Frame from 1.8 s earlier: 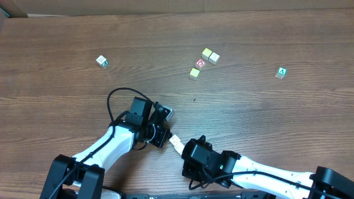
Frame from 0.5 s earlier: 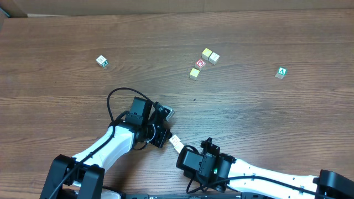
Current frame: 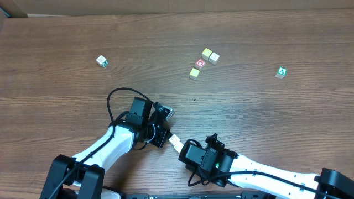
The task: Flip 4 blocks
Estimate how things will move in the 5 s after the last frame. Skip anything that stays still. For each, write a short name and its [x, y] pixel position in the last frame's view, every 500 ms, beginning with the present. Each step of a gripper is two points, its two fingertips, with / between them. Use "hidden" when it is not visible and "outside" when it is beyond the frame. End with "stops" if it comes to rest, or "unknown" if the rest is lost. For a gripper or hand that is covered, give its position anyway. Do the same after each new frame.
robot's right gripper: [196, 165]/[197, 165] [198, 166]/[198, 166] [196, 166]/[196, 166] [194, 166]/[194, 166] [193, 168]/[193, 168] [191, 169]/[191, 169] [190, 170]/[190, 170] [190, 170]/[190, 170] [189, 170]/[189, 170] [188, 172]/[188, 172] [187, 173]/[187, 173]

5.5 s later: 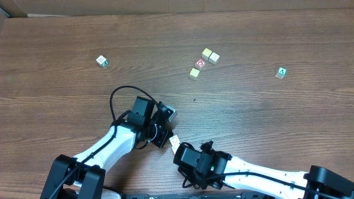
white wooden block: [174, 140] [174, 140] [175, 140] [175, 140] [175, 140] [175, 140] [176, 139] [178, 137] [180, 135] stops

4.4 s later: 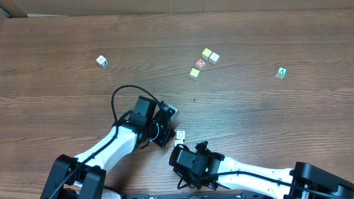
robot's left gripper: [173, 133]/[173, 133] [171, 132]/[171, 132] [161, 128]/[161, 128] [154, 131]/[154, 131] [156, 131]/[156, 131] [156, 131]/[156, 131] [156, 131]/[156, 131] [156, 131]/[156, 131] [156, 131]/[156, 131] [156, 131]/[156, 131] [154, 122]/[154, 122]
robot's right gripper: [182, 172]/[182, 172] [185, 173]/[185, 173] [193, 167]/[193, 167] [198, 136]/[198, 136] [193, 137]/[193, 137] [188, 135]/[188, 135] [187, 132]/[187, 132] [186, 133]/[187, 133] [185, 134]/[185, 134] [185, 134]/[185, 134] [204, 125]/[206, 125]

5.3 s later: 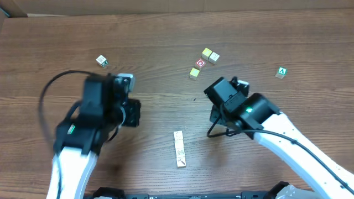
robot's left gripper: [138, 105]/[138, 105] [104, 175]/[104, 175] [82, 195]/outside stops
robot's right gripper: [223, 113]/[226, 114] [228, 109]/[255, 116] [226, 110]/[259, 118] [226, 110]/[259, 118] [227, 110]/[259, 118] [261, 111]/[290, 125] [259, 115]/[278, 112] [248, 114]/[269, 112] [245, 116]/[271, 111] stops

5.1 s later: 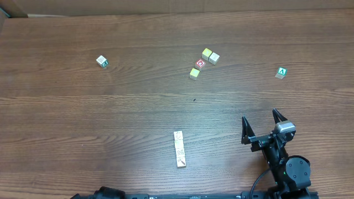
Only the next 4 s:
robot's left gripper: [82, 195]/outside [86, 149]/[124, 161] [114, 112]/[145, 124] stops

